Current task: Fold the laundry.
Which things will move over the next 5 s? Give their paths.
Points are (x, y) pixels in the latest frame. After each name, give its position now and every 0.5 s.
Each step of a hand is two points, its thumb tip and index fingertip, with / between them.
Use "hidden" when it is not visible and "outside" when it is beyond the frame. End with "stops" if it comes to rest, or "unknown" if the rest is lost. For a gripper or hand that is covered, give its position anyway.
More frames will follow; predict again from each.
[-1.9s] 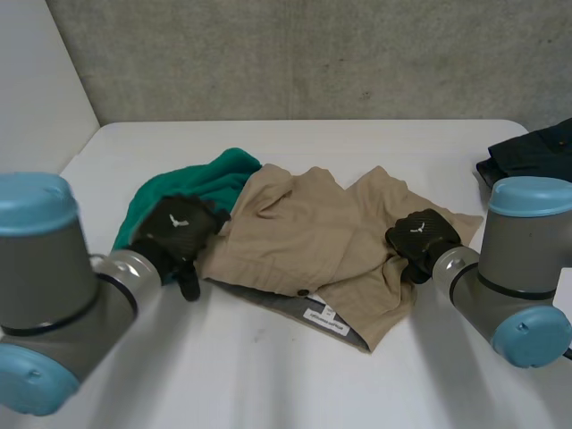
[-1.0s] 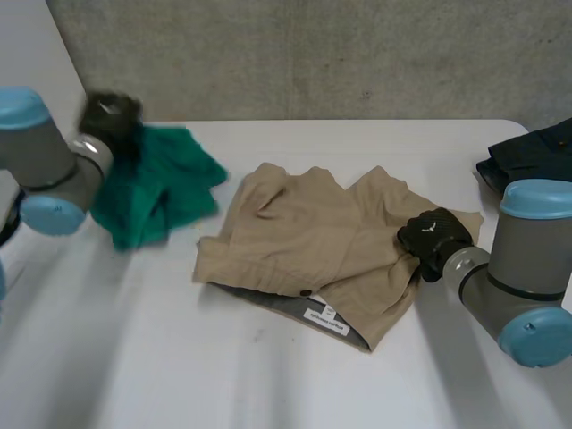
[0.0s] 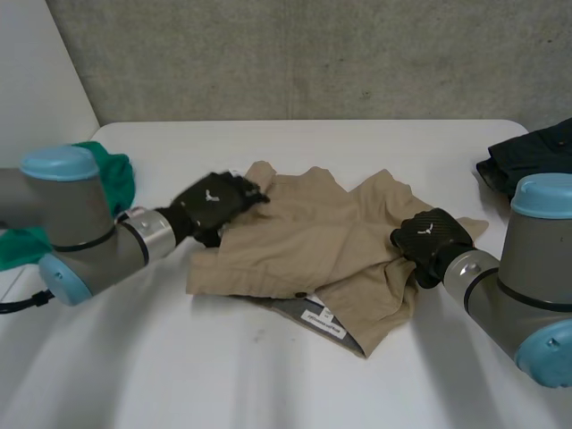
tan shorts: (325, 251) (325, 229) (329, 214) (318, 198) (306, 182) (295, 166) (290, 181) (286, 195) (285, 213) (286, 214) (290, 218)
left robot hand: (217, 243)/(267, 200) (231, 236)/(248, 206) (308, 316)/(342, 224) (261, 252)/(284, 185) (213, 187)/(226, 145) (165, 122)/(168, 105) (186, 191)/(193, 170) (207, 260)/(218, 234) (186, 254)/(204, 211) (186, 265)/(202, 238) (189, 274)/(202, 253)
right robot hand: (416, 275)/(401, 253) (417, 171)/(402, 148) (375, 167)/(353, 94) (396, 154)/(374, 98) (417, 141)/(396, 102) (438, 128)/(417, 105) (405, 180)/(386, 159) (373, 232)/(354, 213) (382, 253)/(366, 232) (384, 254)/(368, 233) (384, 266)/(368, 245)

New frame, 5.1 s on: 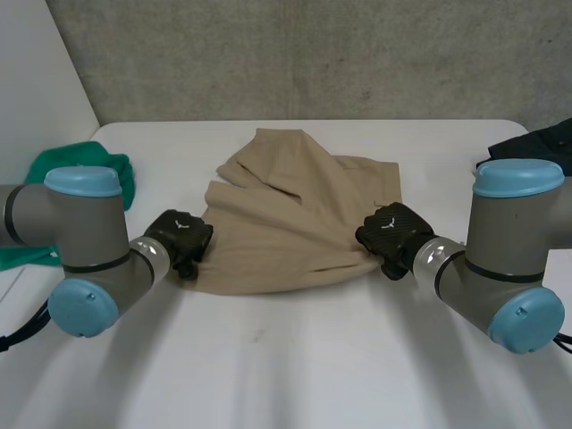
tan shorts: (290, 219) (297, 243) (297, 236) (264, 67) (297, 195) (293, 282) (282, 299) (278, 306) (271, 301) (267, 298) (266, 298)
left robot hand: (189, 275)/(202, 256) (158, 319)/(178, 291) (165, 232)/(180, 210) (143, 111)/(150, 87) (175, 251)/(185, 226) (147, 408)/(176, 370) (189, 288)/(209, 257) (208, 238)/(221, 217) (184, 241)/(198, 212) (174, 246)/(188, 214) (176, 251)/(189, 221)
right robot hand: (384, 269)/(367, 248) (396, 294)/(372, 278) (412, 254)/(392, 233) (391, 92)/(374, 64) (393, 242)/(384, 222) (435, 322)/(412, 299) (424, 328)/(400, 304) (422, 331)/(397, 306) (419, 333)/(395, 307) stops

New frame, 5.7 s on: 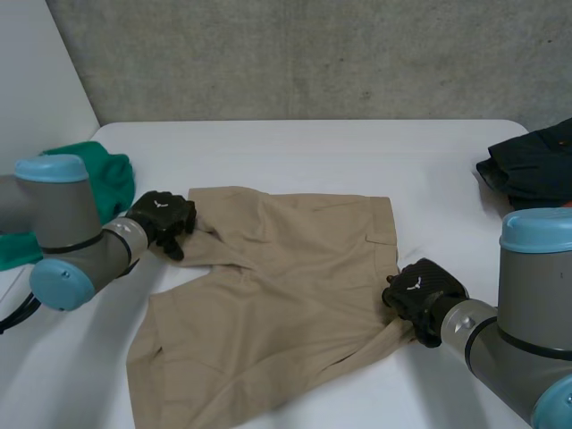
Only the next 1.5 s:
left robot hand: (180, 258)/(190, 231) (170, 287)/(185, 246) (160, 315)/(179, 261) (155, 332)/(176, 270)
right robot hand: (417, 335)/(393, 307) (409, 320)/(387, 292) (402, 304)/(381, 276) (397, 295)/(377, 266)

